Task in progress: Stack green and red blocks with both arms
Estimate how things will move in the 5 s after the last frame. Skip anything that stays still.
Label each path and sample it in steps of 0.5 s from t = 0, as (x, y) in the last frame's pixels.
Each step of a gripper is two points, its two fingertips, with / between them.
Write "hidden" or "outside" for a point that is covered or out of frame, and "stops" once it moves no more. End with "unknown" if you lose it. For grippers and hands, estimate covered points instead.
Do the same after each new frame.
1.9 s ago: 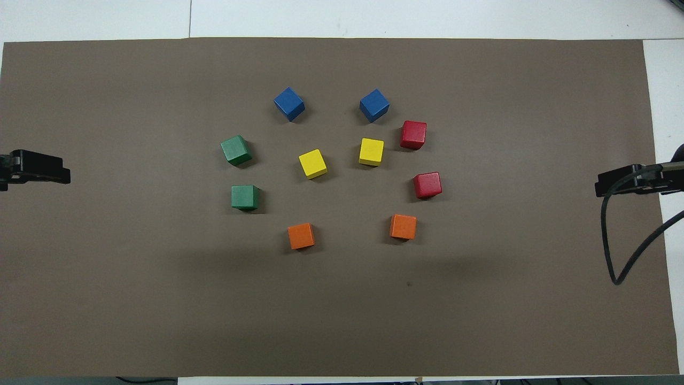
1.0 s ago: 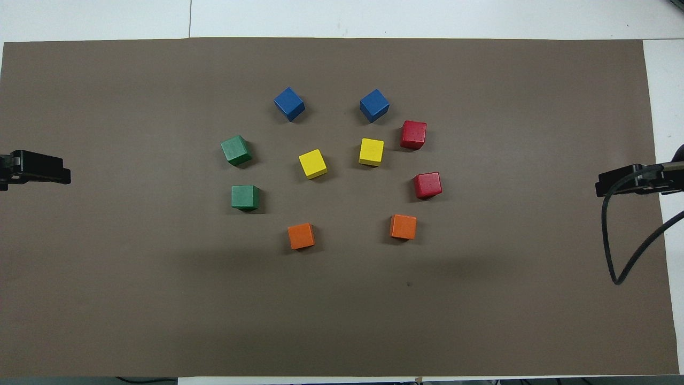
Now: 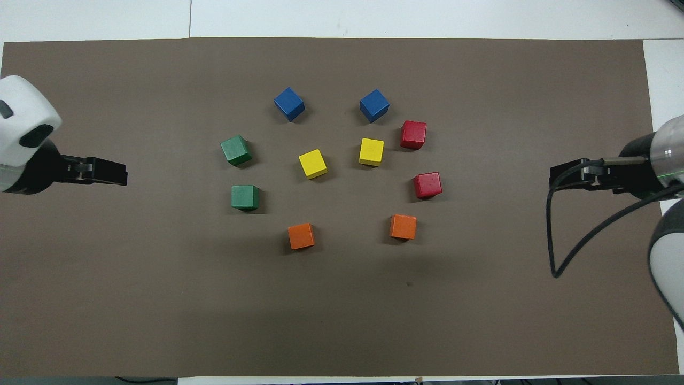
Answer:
green block: (245, 197) (245, 197) (245, 197) (245, 197) (245, 197) (245, 197) (247, 197) (242, 195) (182, 187) (95, 186) (76, 203)
red block: (428, 185) (428, 185) (428, 185) (428, 185) (428, 185) (428, 185) (428, 185) (428, 185) (428, 185) (429, 183) (471, 155)
robot's left gripper: (155, 180)/(104, 176) (207, 180)/(164, 175) (236, 176)/(196, 176) (252, 180)/(214, 181) (257, 184)/(219, 186) (259, 191)/(222, 192) (262, 190)/(233, 191) (258, 191)/(237, 192) (206, 174)/(183, 176) (112, 181)/(89, 181) (91, 198)/(68, 196)
robot's right gripper: (579, 188)/(521, 185) (505, 186)/(454, 185) (478, 182)/(433, 182) (468, 189)/(425, 188) (460, 187)/(418, 187) (457, 186)/(416, 187) (453, 183)/(413, 184) (452, 184)/(414, 187) (449, 185)/(412, 188) (440, 188)/(419, 189) (477, 165)/(454, 167)

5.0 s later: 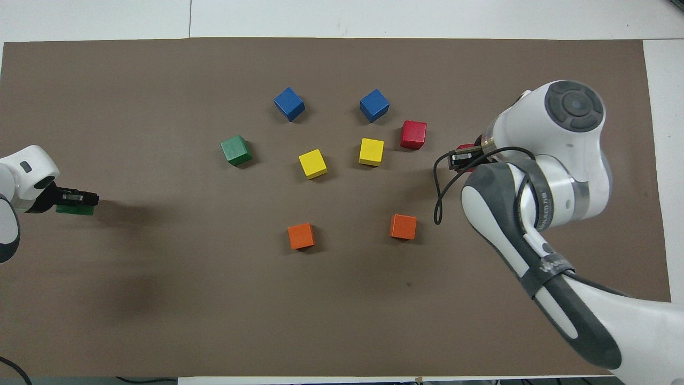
green block: (76, 203) (85, 207) (91, 209) stops
red block: (471, 155) (534, 147) (567, 151) (568, 155) (555, 157) (548, 157) (545, 158) (543, 159) (543, 158) (543, 158) hidden
robot's left gripper: (91, 198)/(69, 196) (101, 204)/(80, 203) (105, 205)/(84, 203) (106, 205)/(81, 203) (91, 185)/(52, 181) (127, 141)/(84, 140) (206, 126)/(166, 137) (239, 120)/(204, 135) (245, 133)/(212, 147) (250, 137)/(217, 152) (248, 148)/(229, 157)
robot's right gripper: (478, 165)/(455, 167) (551, 151)/(528, 156) (585, 157)/(563, 161) (579, 159)/(556, 164) (562, 162)/(540, 166) (556, 163)/(535, 166) (554, 163)/(533, 167) (553, 164)/(532, 168) (559, 160)/(528, 166) (583, 154)/(544, 161) (542, 136)/(492, 137)

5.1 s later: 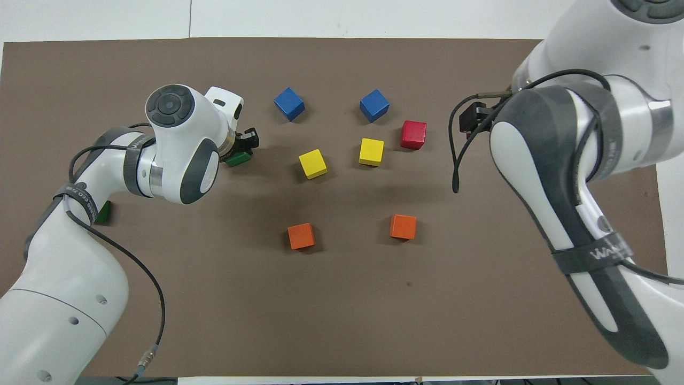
green block: (236, 152) (197, 143) (96, 156) (57, 178) (65, 195) (73, 204) stops
red block: (414, 135) (414, 135) (414, 135) (414, 135) (414, 135) (414, 135) (414, 135) hidden (596, 153) (585, 156) (575, 154)
robot's left gripper: (247, 148)/(227, 157) (228, 141)/(207, 149) (106, 154)/(79, 156) (66, 182)/(42, 179) (80, 200)/(56, 197) (85, 208)/(62, 206) (88, 209)/(66, 206) (90, 209)/(68, 207) (93, 210)/(63, 206) (84, 197)/(44, 192) (47, 166)/outside
robot's right gripper: (516, 133)/(467, 133) (475, 114)/(431, 111) (458, 111)/(416, 104) (447, 116)/(408, 110) (440, 121)/(402, 115) (430, 131)/(393, 126) (429, 139)/(402, 135) (452, 128)/(429, 127) (597, 139)/(570, 141) (590, 158)/(565, 160) (581, 156)/(557, 159)

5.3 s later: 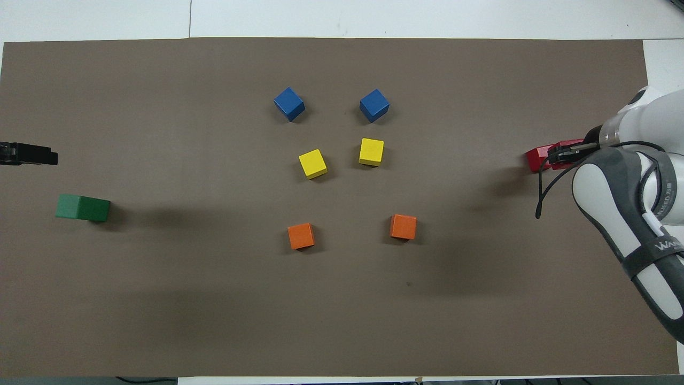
red block: (570, 153) (564, 155) (560, 155) stops
robot's left gripper: (50, 157)/outside (41, 164)/outside (30, 184)/outside (55, 187)/outside (55, 185)/outside (51, 182)/outside (49, 182)/outside (47, 182)/outside stops
robot's right gripper: (577, 156)/(553, 159) (576, 157)/(552, 160) (571, 157)/(548, 160) (570, 155)/(547, 158) (568, 155)/(545, 158) stops

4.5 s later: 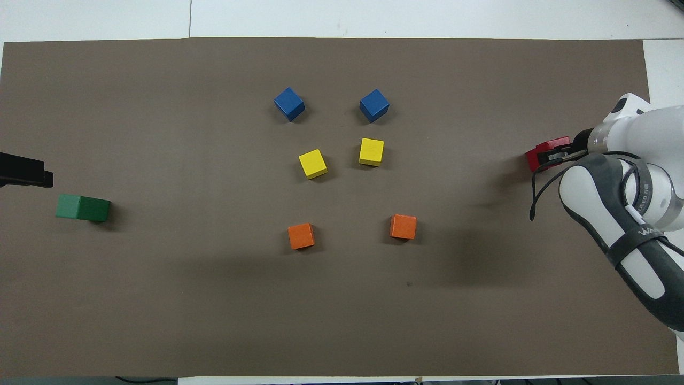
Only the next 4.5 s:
robot's right gripper: (563, 151)/(541, 156) (565, 152)/(543, 157) (565, 153)/(543, 157) (575, 151)/(538, 158) (599, 164)/(558, 171) (623, 211)/(574, 214) (640, 216)/(582, 221) (655, 186)/(594, 191) (658, 178)/(597, 182) (653, 185)/(593, 188)

